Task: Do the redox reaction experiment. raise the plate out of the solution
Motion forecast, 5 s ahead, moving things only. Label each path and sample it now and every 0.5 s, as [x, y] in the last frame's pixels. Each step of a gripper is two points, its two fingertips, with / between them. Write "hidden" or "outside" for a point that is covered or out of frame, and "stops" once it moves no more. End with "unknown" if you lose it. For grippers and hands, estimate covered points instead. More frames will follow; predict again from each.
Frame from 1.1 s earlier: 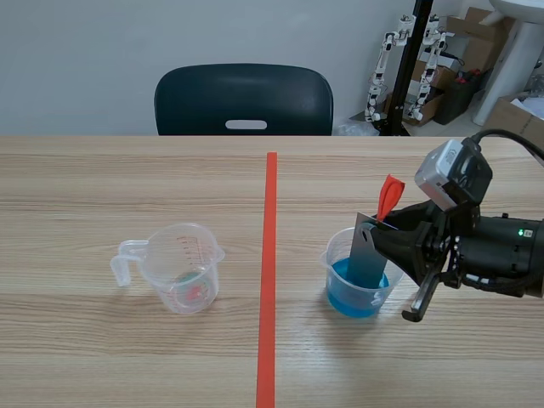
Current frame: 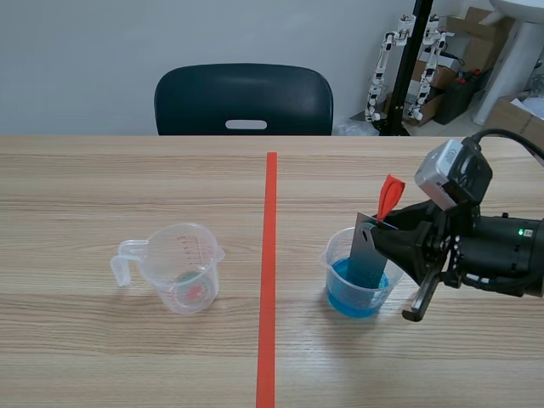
metal plate with red loop: [368, 256] [370, 214] [385, 179] [408, 150] [428, 123] [437, 101] [440, 105] stops
robot's left gripper: outside outside [17, 366]/outside [118, 328]/[118, 328] [190, 226]/[190, 226] [253, 179]/[253, 179] [295, 171]/[295, 171] [300, 179]/[300, 179] [335, 174]/[335, 174] [351, 173]/[351, 173] [351, 173]/[351, 173]
robot's right gripper: [367, 226]/[367, 226] [375, 174]/[375, 174] [371, 155]/[371, 155] [411, 92]/[411, 91] [434, 61]/[434, 60] [440, 44]/[440, 44] [441, 49]/[441, 48] stops

